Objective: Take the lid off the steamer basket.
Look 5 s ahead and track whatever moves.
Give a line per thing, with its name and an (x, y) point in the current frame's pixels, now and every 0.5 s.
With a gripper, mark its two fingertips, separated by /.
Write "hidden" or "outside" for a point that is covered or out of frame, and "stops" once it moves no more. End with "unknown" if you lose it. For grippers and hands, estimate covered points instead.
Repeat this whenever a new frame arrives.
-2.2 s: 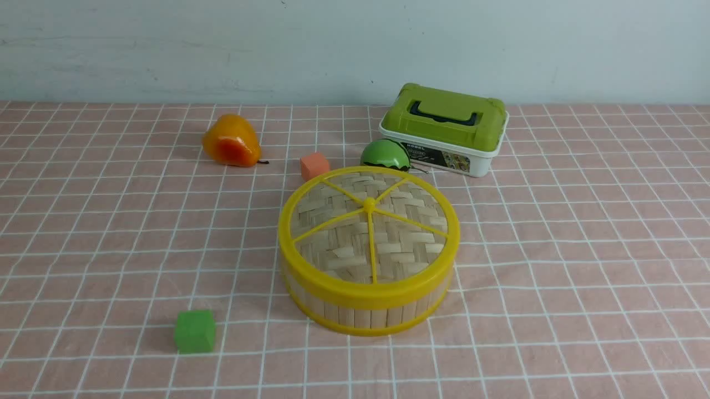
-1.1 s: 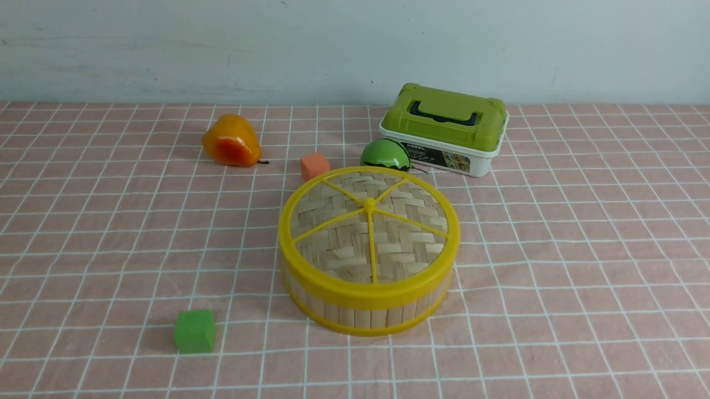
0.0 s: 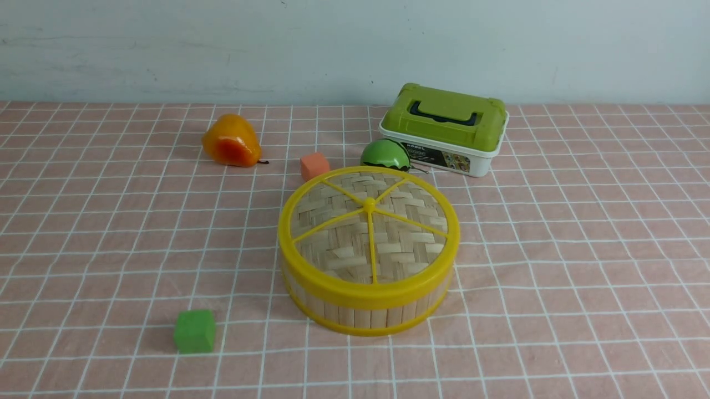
woven steamer lid with yellow rim: (369, 235) (369, 235) (369, 235) (369, 235) (369, 235) (369, 235) (369, 235) (369, 235) (369, 235) (374, 226) (460, 112)
robot's right gripper: outside outside outside outside outside (662, 206)/(663, 206) (455, 165)/(461, 163) (349, 186)/(380, 176) (340, 187)/(365, 181) (348, 194)/(355, 192) (402, 37)/(410, 35)

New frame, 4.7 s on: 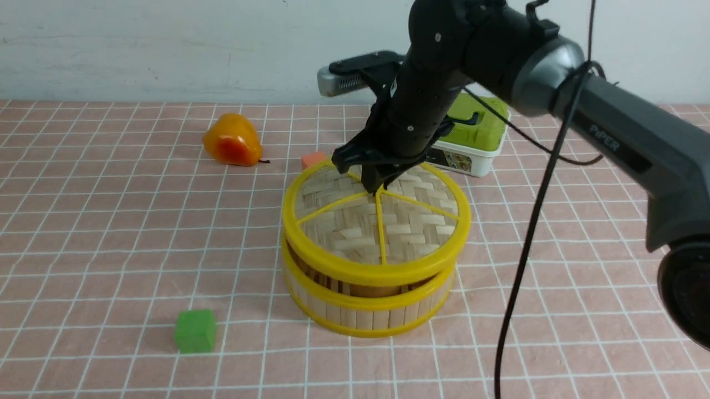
woven steamer lid with yellow rim: (377, 219) (516, 40) (601, 214) (579, 274) (565, 283) stops
robot's right gripper: (352, 172)/(360, 170) outside (599, 185)/(608, 184) (551, 228)/(559, 227) (543, 225)/(568, 224) outside outside outside outside outside outside

